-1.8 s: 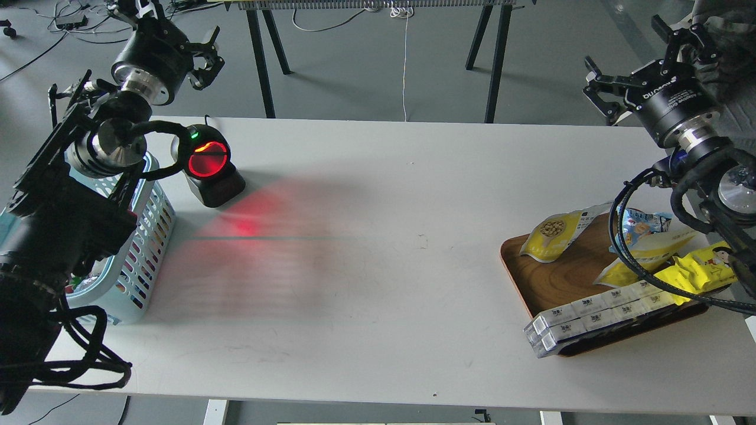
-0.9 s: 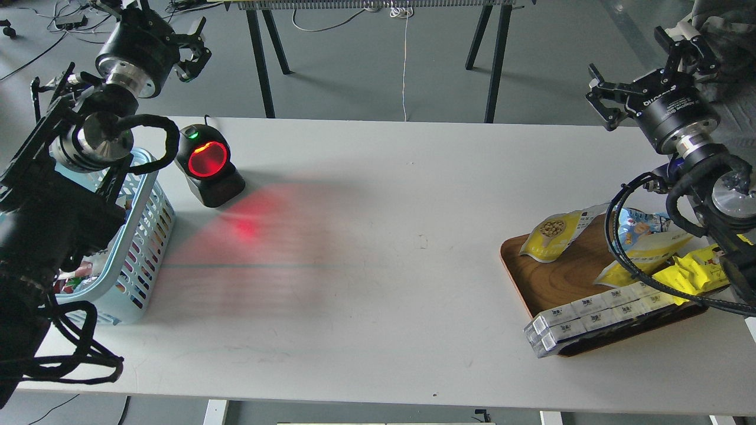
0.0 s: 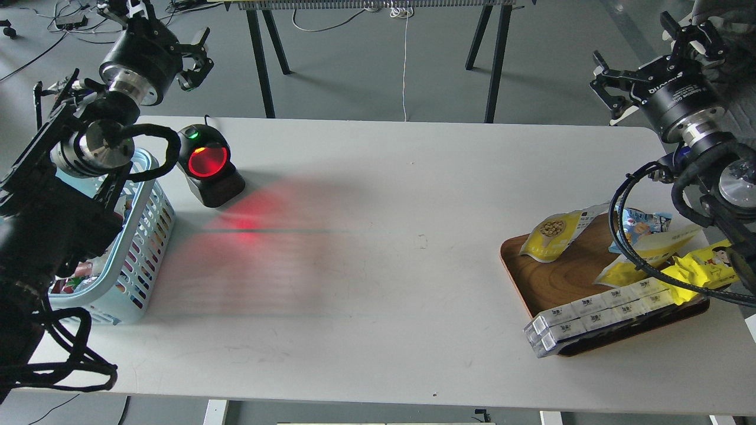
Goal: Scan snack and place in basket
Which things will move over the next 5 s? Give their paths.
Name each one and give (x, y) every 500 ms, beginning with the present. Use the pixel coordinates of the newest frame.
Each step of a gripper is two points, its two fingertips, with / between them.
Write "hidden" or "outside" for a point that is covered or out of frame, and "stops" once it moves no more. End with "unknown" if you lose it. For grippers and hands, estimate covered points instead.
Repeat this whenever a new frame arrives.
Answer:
robot's left gripper: outside/(206, 44) outside/(207, 47) outside/(196, 43) outside/(193, 43) outside/(184, 37) outside/(181, 35) outside/(178, 39) stops
robot's right gripper: (657, 21)/(594, 56) (653, 5)/(590, 42) (686, 1)/(621, 45) outside/(633, 17) outside/(595, 14) outside/(542, 11) (572, 37)/(612, 102) (615, 104)/(641, 165) (611, 153)/(635, 211) (581, 189)/(603, 243) (578, 200)/(593, 242)

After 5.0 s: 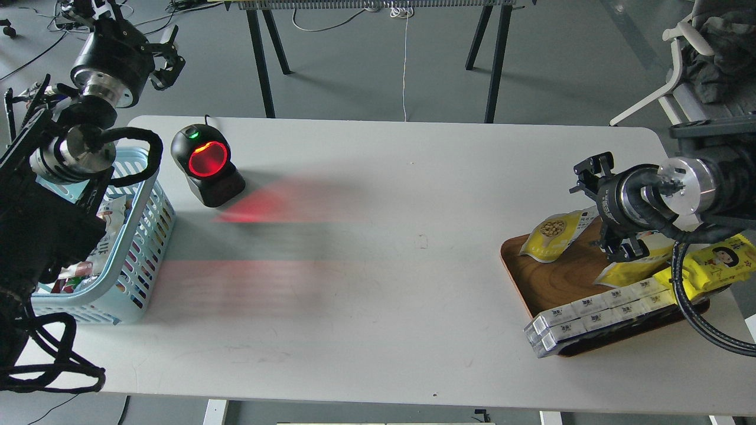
yellow and white snack pouch: (565, 230) (565, 230) (564, 229) (562, 192) (492, 95) (393, 127) (345, 198) (357, 215) (360, 219) (367, 221) (369, 222)
robot's left gripper: outside/(179, 42) outside/(180, 42) outside/(180, 42) outside/(179, 43) outside/(179, 43) outside/(178, 40) outside/(179, 42) outside/(180, 42) outside/(179, 43) outside/(179, 45) outside/(150, 46)
robot's right gripper: (578, 201)/(593, 241) (579, 218)/(583, 230) (580, 220)/(580, 220) (587, 178)/(587, 178) (522, 51)/(522, 51) (370, 83)/(370, 83) (362, 169)/(362, 169) (370, 188)/(370, 188) (373, 194)/(374, 196) (364, 172)/(381, 214) (332, 130)/(354, 187)

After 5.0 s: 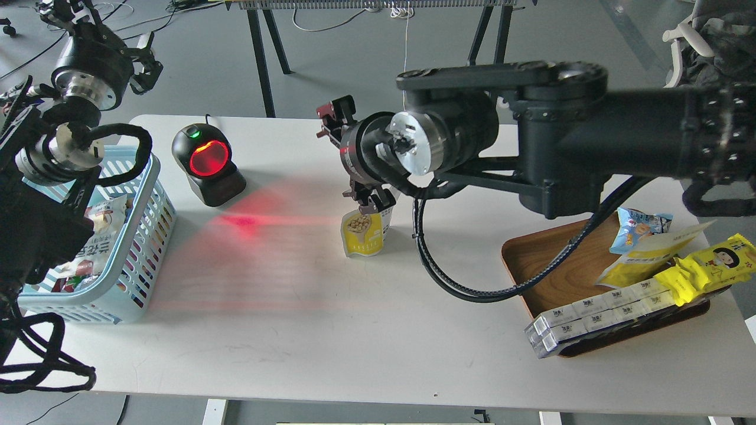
yellow and white snack pouch: (369, 222) (369, 222) (369, 222) (369, 222) (369, 222) (369, 222) (369, 222) (370, 223) (378, 227) (347, 151) (283, 113)
robot's left gripper: outside/(149, 46) outside/(87, 14) outside (227, 51)/(179, 41) (341, 158)/(296, 124) (393, 198)/(354, 160) (388, 217)/(354, 183) (377, 208)/(374, 205) (380, 212)/(379, 212) (350, 144)/(350, 144) (257, 70)/(257, 70)
robot's right gripper: (333, 127)/(355, 184) outside/(489, 67) (620, 4)/(574, 54) (651, 23)/(598, 68) (651, 39)/(599, 82) (648, 45)/(597, 87) (646, 47)/(596, 89) (638, 50)/(589, 92) (639, 50)/(589, 92) (636, 52)/(587, 94) (628, 52)/(580, 94)

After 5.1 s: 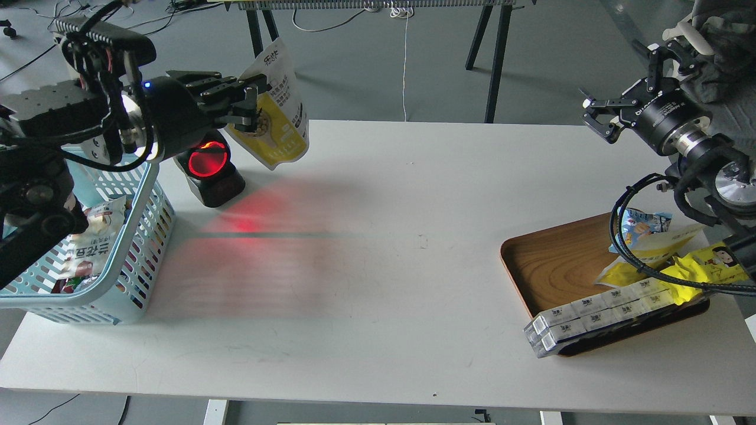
yellow and white snack pouch: (267, 109) (259, 179) (272, 177) (276, 175) (271, 165) (245, 161) (252, 151) (229, 127) (133, 81) (47, 87) (31, 186)
robot's left gripper: (251, 91)/(250, 91) (246, 156)/(245, 156) (258, 140)/(258, 140) (266, 148)/(266, 148) (265, 134)/(265, 134) (237, 133)/(237, 133) (237, 129)/(237, 129) (254, 106)/(254, 106) outside (6, 52)/(5, 51) outside

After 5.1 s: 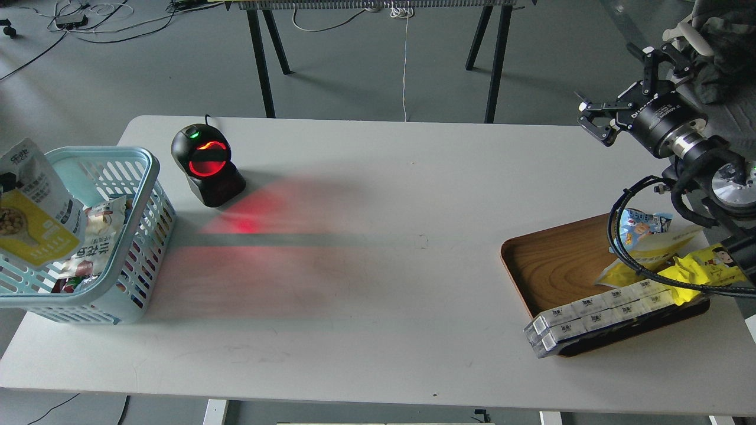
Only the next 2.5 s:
yellow and white snack pouch: (28, 209) (31, 227) (34, 245) (35, 251) stops
robot's left gripper: outside (12, 213)/outside outside outside outside outside
robot's right gripper: (624, 56)/(576, 97) (622, 52)/(575, 93) (626, 44)/(576, 85) (614, 16)/(564, 61) outside/(575, 31) outside/(592, 34)

